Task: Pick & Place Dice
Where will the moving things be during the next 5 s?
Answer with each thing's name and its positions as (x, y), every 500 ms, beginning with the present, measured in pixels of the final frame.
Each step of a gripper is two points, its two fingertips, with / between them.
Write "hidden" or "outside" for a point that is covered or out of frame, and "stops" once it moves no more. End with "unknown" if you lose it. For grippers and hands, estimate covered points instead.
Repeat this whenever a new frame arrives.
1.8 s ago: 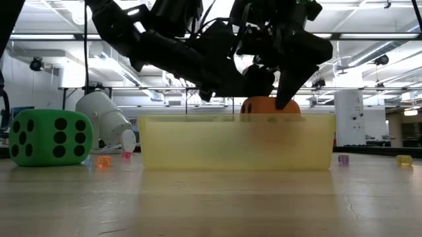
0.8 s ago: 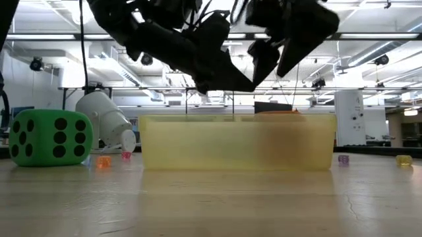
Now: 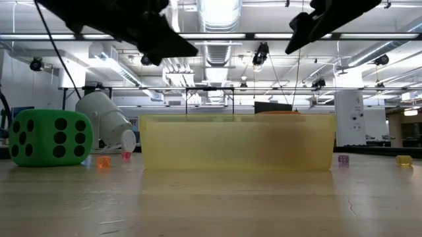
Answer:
robot's left gripper: (197, 52)/(197, 51) (165, 51)/(165, 51) (156, 48)/(156, 48) (141, 47)/(141, 46) (139, 44)/(139, 44) (122, 38)/(122, 38) (111, 53)/(111, 53) (84, 66)/(84, 66) (52, 78)/(52, 78) (53, 78)/(53, 78) (76, 73)/(76, 73)
robot's right gripper: (313, 41)/(290, 54) (322, 51)/(298, 63) (320, 49)/(297, 61) (319, 49)/(296, 61) (319, 49)/(296, 62) (320, 50)/(297, 62) (327, 53)/(304, 68) (333, 58)/(310, 72) (337, 55)/(308, 69) stops

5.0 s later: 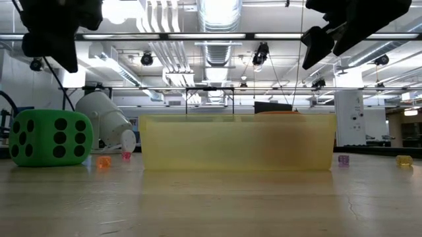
robot's left gripper: (76, 73)/(76, 73) (82, 79)/(82, 79) (72, 83)/(75, 81) (57, 91)/(80, 76) (45, 106)/(72, 92) (46, 118)/(74, 104) (42, 119)/(75, 105) (43, 117)/(75, 113) (42, 107)/(77, 103) (38, 115)/(70, 115) (38, 119)/(70, 119)

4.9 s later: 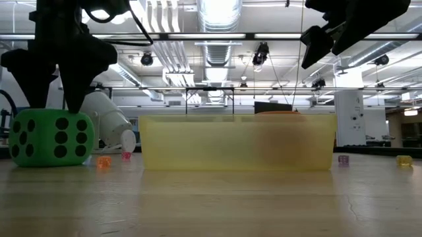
robot's left gripper: (40, 116)/(73, 115) (44, 116)/(77, 114) (49, 119)/(79, 116) (48, 113)/(77, 111) (49, 120)/(77, 118) (49, 113)/(76, 111) (46, 118)/(70, 117) (45, 125)/(69, 126) (47, 127)/(71, 128) (46, 131)/(70, 132) (47, 130)/(69, 131)

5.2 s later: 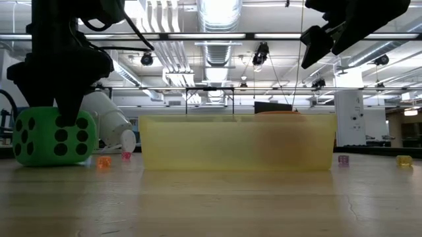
large orange die: (278, 136) (278, 136) (278, 136) (278, 136) (278, 136) (279, 136) (281, 136) (281, 136) (281, 136) (282, 136) (287, 136)
large green die: (55, 136) (89, 92) (149, 76) (194, 86) (213, 103) (224, 117) (228, 127) (228, 127) (228, 127) (230, 126) (235, 124)
translucent yellow container: (237, 142) (237, 142) (237, 142) (237, 142) (237, 142) (238, 142) (240, 142) (240, 142) (240, 142) (241, 142) (246, 142)
robot's left gripper: (47, 126)/(68, 126) (82, 89)/(98, 82) (143, 72)/(149, 61) (198, 79)/(199, 78) (212, 90)/(212, 89) (220, 104)/(220, 104) (224, 115)/(224, 118) (224, 115)/(223, 119) (225, 115)/(225, 118) (225, 115)/(226, 117) (232, 112)/(235, 113)

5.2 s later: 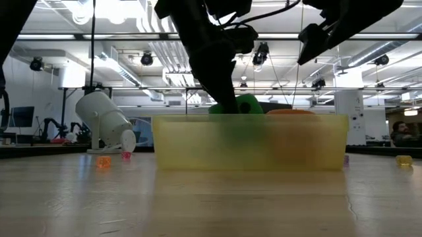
large orange die: (290, 136) (290, 136) (290, 136) (292, 136) (293, 136) (293, 136) (293, 137) (294, 137) (294, 137) (298, 137) (301, 137)
large green die: (238, 122) (238, 122) (238, 122) (240, 122) (241, 121) (241, 121) (242, 122) (243, 119) (244, 116) (249, 127) (252, 137)
translucent yellow container: (250, 142) (250, 142) (250, 142) (252, 142) (253, 142) (254, 142) (255, 142) (255, 142) (255, 142) (260, 142) (265, 142)
robot's left gripper: (232, 112)/(235, 113) (232, 112)/(235, 113) (231, 112)/(235, 113) (234, 110)/(238, 112) (234, 110)/(239, 112) (234, 110)/(238, 112) (236, 109)/(241, 110) (237, 108)/(243, 108) (246, 103)/(253, 103) (253, 98)/(260, 98) (238, 98)/(240, 99)
robot's right gripper: (328, 47)/(301, 63) (316, 51)/(306, 57) (314, 58)/(314, 58) (296, 68)/(296, 68) (266, 73)/(266, 73) (247, 78)/(247, 78) (248, 98)/(248, 98) (251, 104)/(251, 104) (245, 88)/(245, 88) (247, 105)/(247, 105) (249, 92)/(249, 92)

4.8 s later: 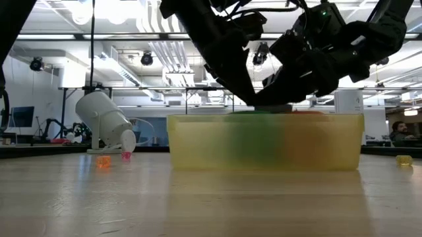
robot's left gripper: (249, 100)/(255, 100) (227, 85)/(227, 81) (191, 78)/(185, 69) (120, 65)/(109, 35) (54, 57)/(22, 1) (0, 52)/outside (2, 39)/outside (5, 41)/outside (6, 40)/outside (10, 37)/outside (7, 26)/outside
robot's right gripper: (247, 102)/(247, 102) (260, 86)/(260, 86) (285, 55)/(285, 55) (297, 50)/(297, 50) stops

